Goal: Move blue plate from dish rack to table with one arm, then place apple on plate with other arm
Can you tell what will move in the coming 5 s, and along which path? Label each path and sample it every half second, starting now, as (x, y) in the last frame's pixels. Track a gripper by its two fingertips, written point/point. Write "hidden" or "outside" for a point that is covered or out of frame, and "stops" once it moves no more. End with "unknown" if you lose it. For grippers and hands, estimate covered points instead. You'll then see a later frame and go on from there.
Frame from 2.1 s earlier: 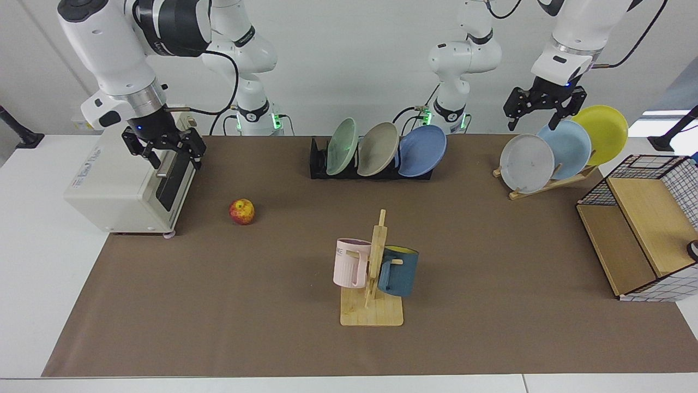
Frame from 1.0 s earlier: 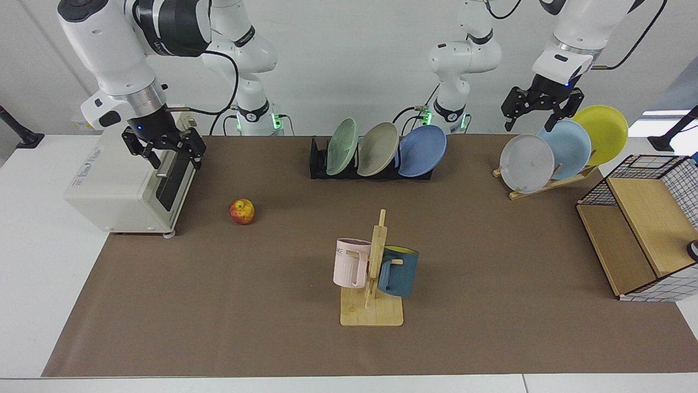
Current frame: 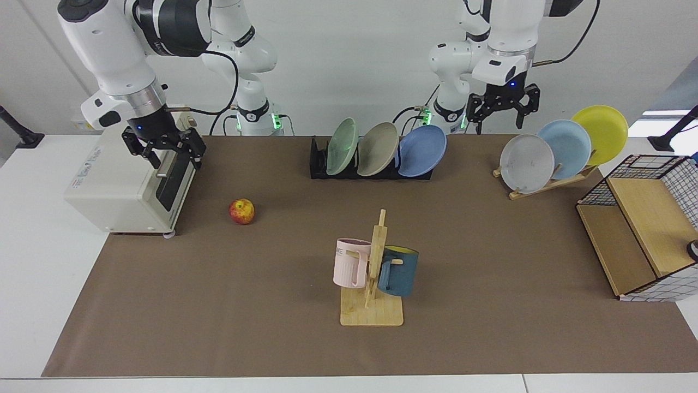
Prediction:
blue plate: (421, 151) (421, 151) (421, 151) (421, 151) (421, 151) (421, 150) (424, 149) (428, 154) (408, 187) (372, 206) (360, 211)
red-yellow apple: (242, 211) (242, 211) (242, 211) (242, 211) (242, 211) (242, 211) (240, 210) (231, 199) (221, 191) stops
robot's left gripper: (478, 134)/(516, 128) (442, 145)/(472, 135) (437, 148)/(466, 139) (432, 149)/(459, 142) (438, 150)/(452, 146) (442, 145)/(445, 144) (444, 132)/(446, 132) (457, 133)/(459, 131) (437, 177)/(439, 176) (401, 200)/(403, 200) (386, 208)/(388, 208)
robot's right gripper: (160, 168)/(198, 169) (160, 168)/(198, 169) (163, 168)/(201, 169) (196, 181)/(231, 180) (217, 201)/(247, 201) (225, 210)/(254, 210) (234, 218)/(256, 218) (224, 206)/(247, 206) (214, 198)/(239, 198) stops

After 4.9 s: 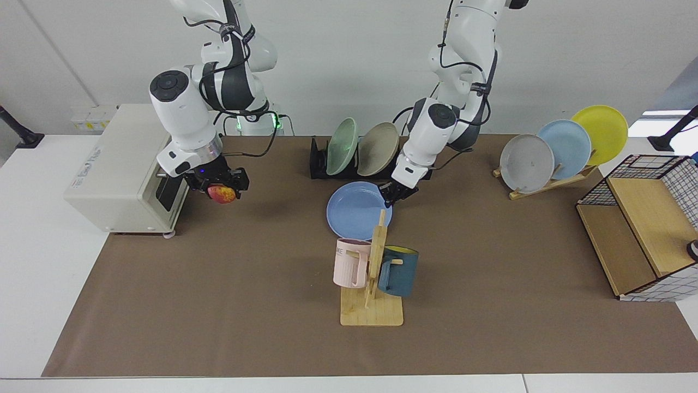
red-yellow apple: (221, 191) (221, 191) (225, 191) (267, 189) (321, 192) (360, 200) (361, 208) stops
robot's left gripper: (386, 207)/(388, 207) (393, 216)/(404, 216) (431, 197)/(463, 195) (491, 155)/(528, 151) (506, 143)/(543, 143) (501, 147)/(538, 148) stops
robot's right gripper: (214, 198)/(240, 198) (215, 198)/(240, 198) (216, 198)/(241, 198) (265, 193)/(289, 195) (317, 196)/(340, 200) (350, 204)/(372, 208) (352, 213)/(373, 218) (347, 208)/(374, 214) (301, 198)/(334, 201) (212, 204)/(249, 201) (186, 183)/(224, 179)

